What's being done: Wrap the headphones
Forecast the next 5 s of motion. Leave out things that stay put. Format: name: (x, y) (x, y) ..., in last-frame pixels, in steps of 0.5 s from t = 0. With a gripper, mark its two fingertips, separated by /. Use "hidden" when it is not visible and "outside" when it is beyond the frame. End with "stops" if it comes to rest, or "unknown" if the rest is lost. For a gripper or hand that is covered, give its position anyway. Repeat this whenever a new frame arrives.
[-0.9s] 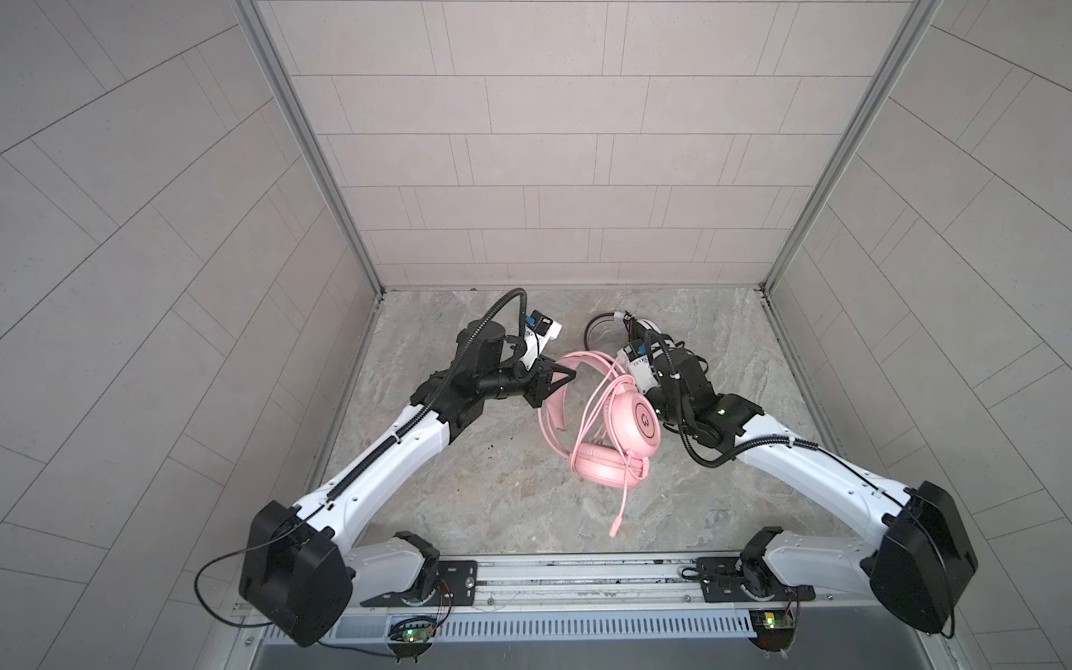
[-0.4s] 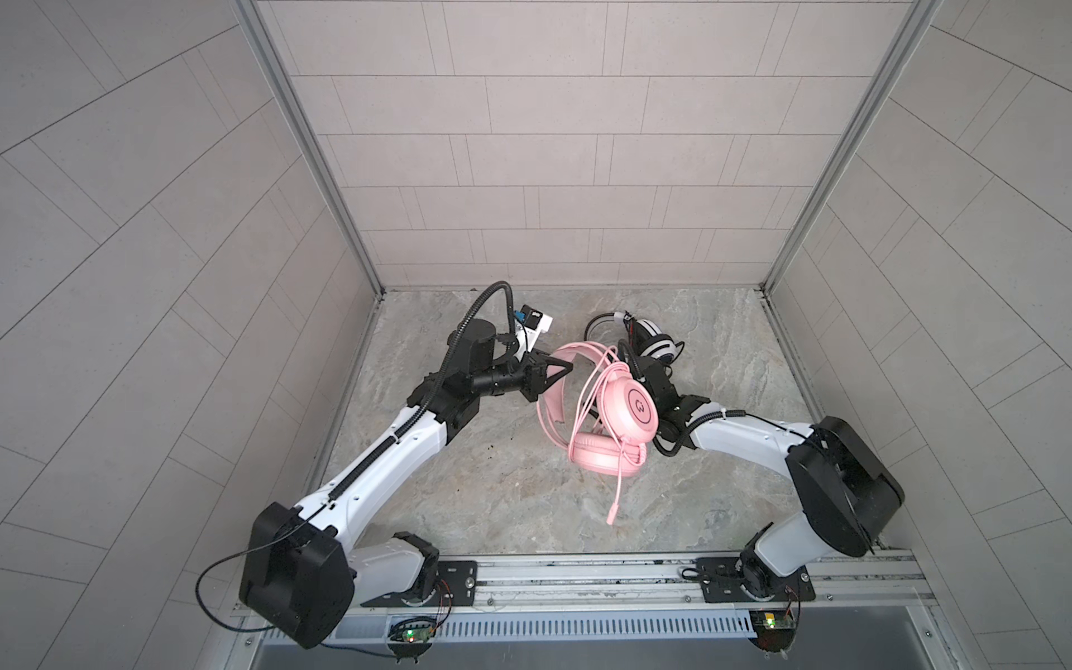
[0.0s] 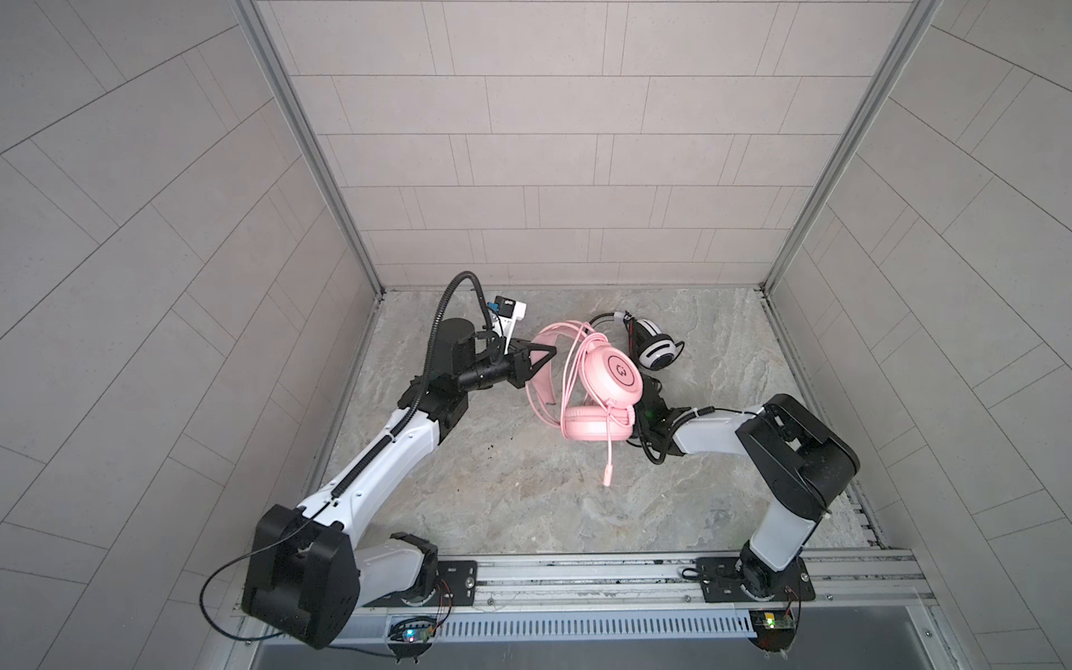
pink headphones with cable: (588, 385) (553, 337) (516, 332) (512, 338) (508, 344) (506, 348) (534, 355) (580, 404) (598, 412) (598, 424) (585, 400)
left gripper: (556, 347)/(554, 353) (513, 328)/(511, 335) (471, 357)/(474, 365) (466, 362)/(469, 370) (461, 366)/(464, 375) (460, 369)/(463, 378) (484, 367)/(487, 377) (534, 370)/(531, 379) (565, 370)/(563, 375) (569, 377)/(568, 382) (548, 367)/(546, 372)
right gripper: (613, 424)/(616, 419) (576, 444)/(580, 439) (551, 476)/(554, 471) (560, 467)/(563, 462) (569, 458)/(572, 453) (577, 446)/(581, 441) (578, 414)/(583, 409) (600, 375)/(603, 370) (616, 367)/(620, 362) (615, 370)/(618, 365) (620, 382)/(626, 375)

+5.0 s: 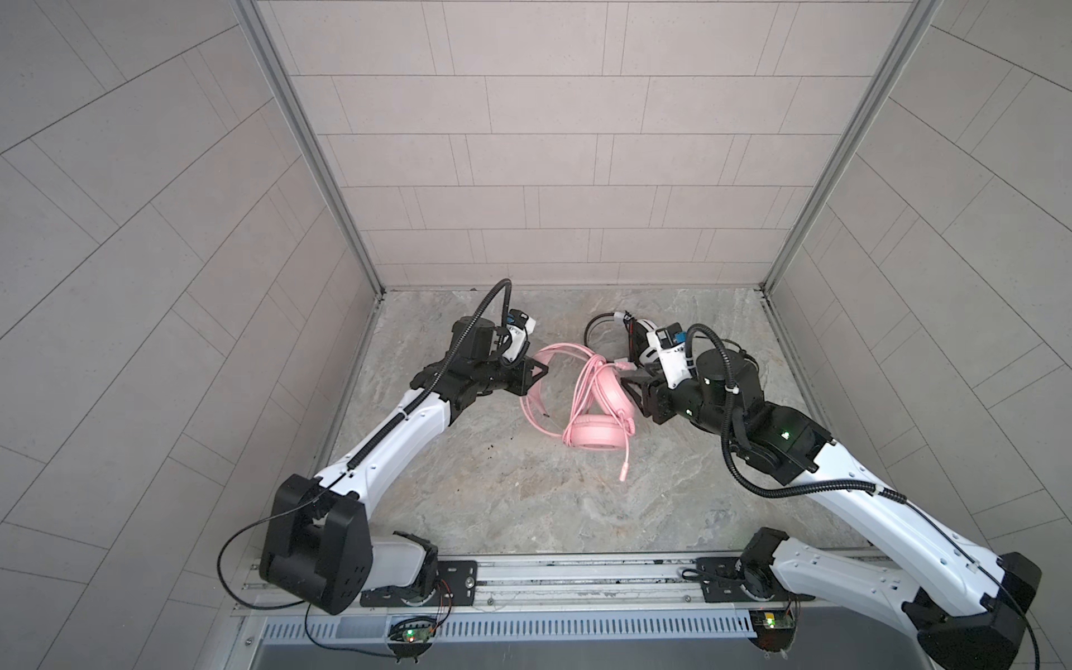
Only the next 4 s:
pink headphones with cable: (585, 400) (537, 361) (529, 349) (524, 338) stops
left gripper: (548, 367)/(546, 372) (494, 357)/(496, 367) (491, 346)/(493, 356) (491, 335)/(494, 345) (460, 372)/(473, 375) (395, 409)/(449, 409) (402, 401)/(461, 396) (406, 393)/(469, 384) (402, 387)/(471, 377)
right gripper: (620, 382)/(626, 375) (643, 405)/(669, 392) (651, 407)/(677, 394) (657, 407)/(683, 395) (690, 401)/(713, 397) (710, 395)/(757, 397) (701, 384)/(750, 387) (694, 377)/(746, 381) (692, 379)/(747, 382)

